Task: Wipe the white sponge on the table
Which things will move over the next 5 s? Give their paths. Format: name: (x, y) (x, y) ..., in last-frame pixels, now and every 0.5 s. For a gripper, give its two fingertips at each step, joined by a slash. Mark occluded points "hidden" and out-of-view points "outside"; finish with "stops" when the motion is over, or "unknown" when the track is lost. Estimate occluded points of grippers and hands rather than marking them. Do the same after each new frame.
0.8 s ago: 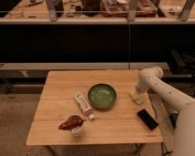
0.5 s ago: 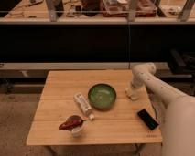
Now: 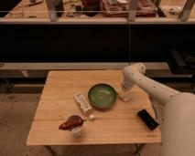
white sponge: (124, 96) (128, 101) (133, 101) (133, 95) (130, 92) (132, 96) (134, 100) (132, 98) (127, 93) (123, 95) (128, 100)
robot's right gripper: (123, 90)/(123, 89) (124, 97)/(124, 96) (134, 96)/(134, 96) (134, 89)/(135, 88) (126, 86)/(126, 85) (122, 91)/(122, 90) (132, 97)/(132, 96) (136, 90)/(137, 89) (129, 85)/(129, 84) (121, 89)/(122, 88) (124, 98)/(124, 97)

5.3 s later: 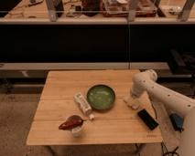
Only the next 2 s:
white sponge: (132, 103) (131, 98) (126, 94) (125, 97) (128, 101)
robot's right gripper: (130, 97)/(130, 96) (134, 89)/(135, 89) (126, 86)/(126, 86) (123, 92)/(124, 91) (128, 96)/(129, 95)

